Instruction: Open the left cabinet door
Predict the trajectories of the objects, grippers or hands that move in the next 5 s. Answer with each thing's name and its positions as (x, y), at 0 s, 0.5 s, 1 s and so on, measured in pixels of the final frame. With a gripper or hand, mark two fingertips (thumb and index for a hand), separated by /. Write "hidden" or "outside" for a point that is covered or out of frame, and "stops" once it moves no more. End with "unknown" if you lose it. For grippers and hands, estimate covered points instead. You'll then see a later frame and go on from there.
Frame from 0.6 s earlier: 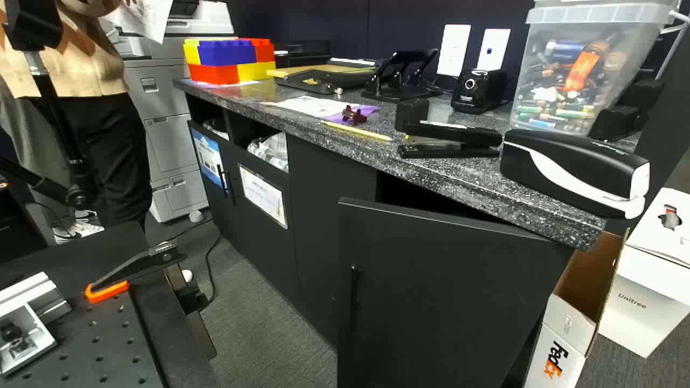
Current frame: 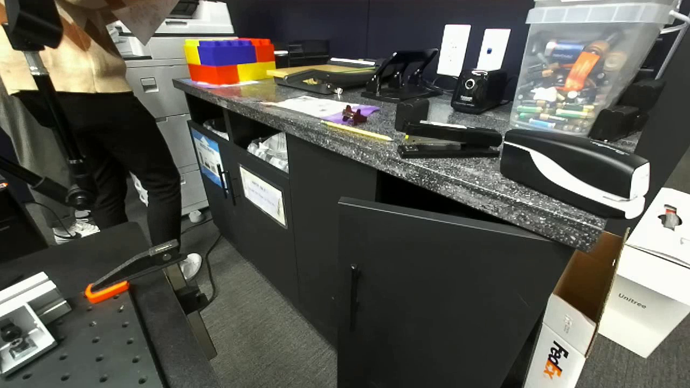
black two-finger gripper: outside outside (234, 121)/(195, 112) (273, 219)/(238, 193) (284, 252)/(251, 228) (307, 263)/(275, 246) (335, 256)/(304, 243) (351, 250)/(324, 239) (359, 247)/(337, 236) (354, 243)/(348, 239) (345, 247)/(340, 244)
human hand: outside outside outside (80, 37)/(86, 41) outside outside (72, 34)/(80, 40) (77, 32)/(84, 38) (72, 31)/(79, 37) (63, 31)/(70, 37) outside

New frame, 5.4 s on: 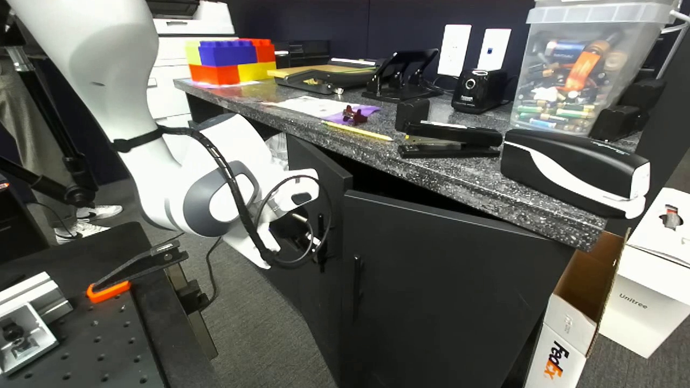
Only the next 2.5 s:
black cabinet door with bar handle: (319, 251) (304, 255) (293, 257) (305, 255) stops
black two-finger gripper: (327, 261)/(321, 258) (295, 264)/(290, 260) (271, 259)/(265, 256) (288, 218)/(280, 215) (287, 226)/(275, 220) (289, 226)/(270, 217)

